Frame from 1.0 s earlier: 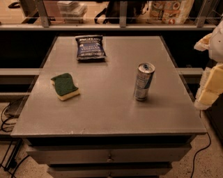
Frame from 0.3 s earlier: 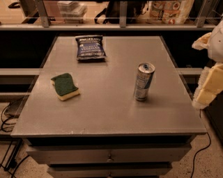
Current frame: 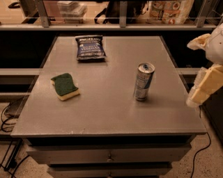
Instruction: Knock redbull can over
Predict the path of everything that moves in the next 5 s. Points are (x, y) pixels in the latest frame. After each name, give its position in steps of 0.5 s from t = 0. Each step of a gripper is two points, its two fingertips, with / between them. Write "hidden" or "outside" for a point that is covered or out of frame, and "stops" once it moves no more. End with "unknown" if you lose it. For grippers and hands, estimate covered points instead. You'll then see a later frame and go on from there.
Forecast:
silver and blue Red Bull can: (144, 82) (144, 82) (144, 82) (143, 81) (142, 81) (139, 80) (136, 80) (139, 74) (141, 68) (145, 60) (146, 63)
robot gripper with yellow fingers: (191, 104)/(188, 46) (173, 101)/(173, 48) (158, 98)/(160, 51) (147, 92)/(150, 58) (135, 87)/(140, 64) (130, 83)/(134, 62) (126, 83)/(131, 63) (128, 79)/(132, 59) (130, 74)/(133, 55) (133, 69)/(134, 49) (136, 72)/(134, 52)

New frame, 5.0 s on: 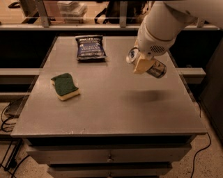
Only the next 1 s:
silver and blue Red Bull can: (146, 63) (143, 72) (132, 85)
robot gripper with yellow fingers: (136, 72)/(134, 52) (138, 82)/(137, 58) (139, 99)/(138, 63)

